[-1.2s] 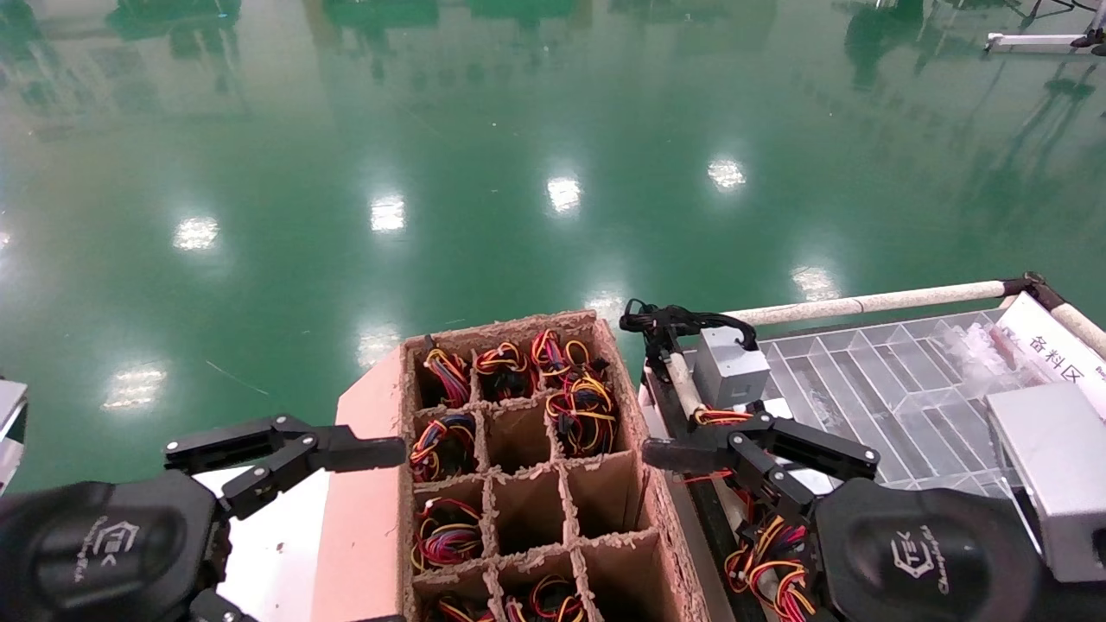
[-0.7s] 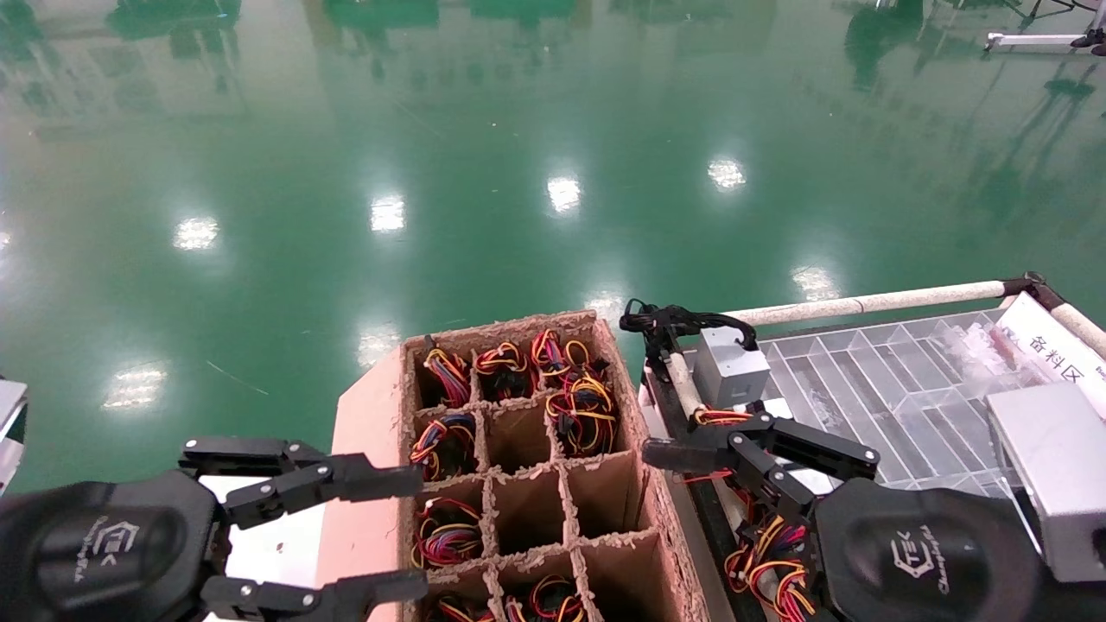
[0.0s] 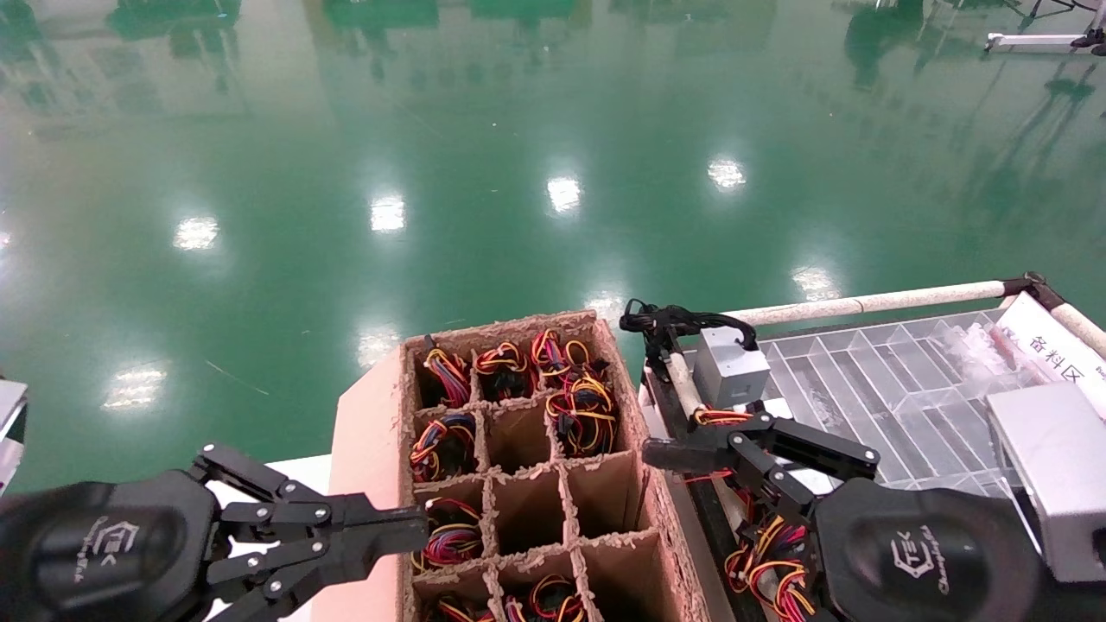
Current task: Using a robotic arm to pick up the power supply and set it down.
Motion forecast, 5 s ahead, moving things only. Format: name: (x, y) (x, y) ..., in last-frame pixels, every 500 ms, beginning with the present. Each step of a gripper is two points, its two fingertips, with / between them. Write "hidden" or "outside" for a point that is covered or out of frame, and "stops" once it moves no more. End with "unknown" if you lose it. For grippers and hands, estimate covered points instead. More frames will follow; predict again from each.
grey power supply with coloured wires: (584, 425) (584, 425) (584, 425) (584, 425) (584, 425) (584, 425) (584, 423) (565, 382) (596, 242) (736, 143) (835, 251)
left gripper: (427, 524)/(429, 534) (425, 506)/(428, 553) (424, 489)/(427, 572) (411, 460)/(414, 609) (398, 445)/(398, 620) stops
right gripper: (643, 453)/(643, 620) (630, 409)/(616, 543) (616, 366)/(589, 465) (603, 358)/(581, 438) (587, 372)/(569, 431) (584, 386)/(576, 417) (581, 399)/(577, 409) (556, 308)/(555, 320) (610, 114)/(607, 128) (752, 26)/(743, 38) (840, 142)/(838, 154)

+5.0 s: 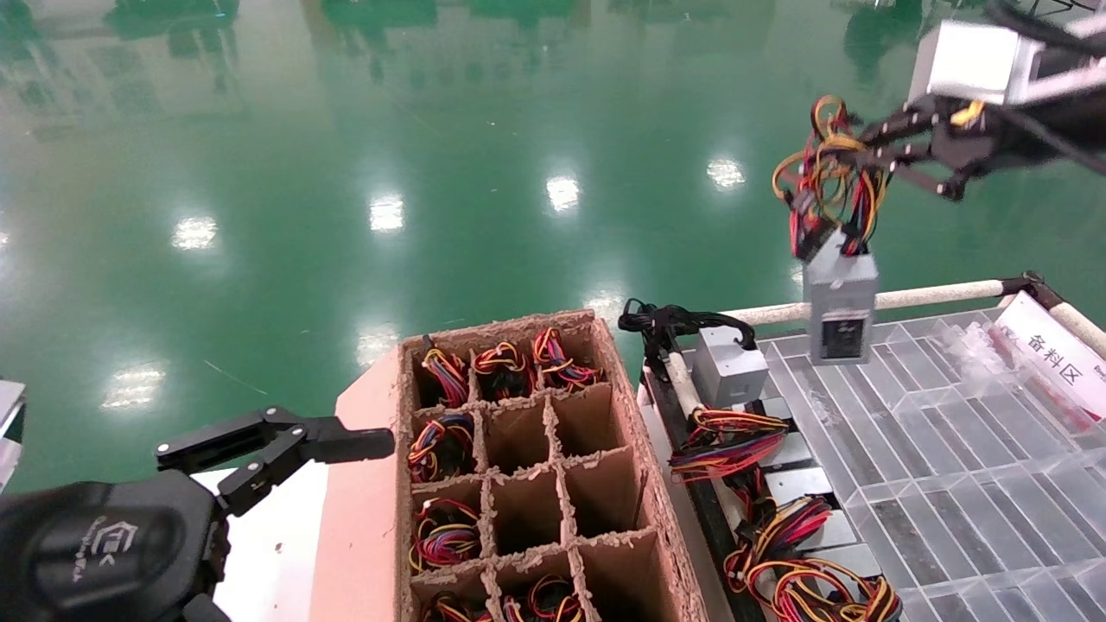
grey power supply with coloured wires: (835, 251) (820, 283) (792, 302) (792, 313) (819, 325) (811, 320) (806, 318) (796, 331) (786, 342) (779, 342) (772, 339)
right gripper: (840, 142)/(838, 154) (826, 198)/(823, 210) (790, 226)/(787, 237) (806, 240)/(803, 250) (857, 251)/(854, 261) (830, 243)/(825, 253) (819, 232)/(814, 242) (798, 255)/(794, 265) (790, 268)/(782, 289) (814, 240)/(798, 286) (815, 211)/(791, 290)

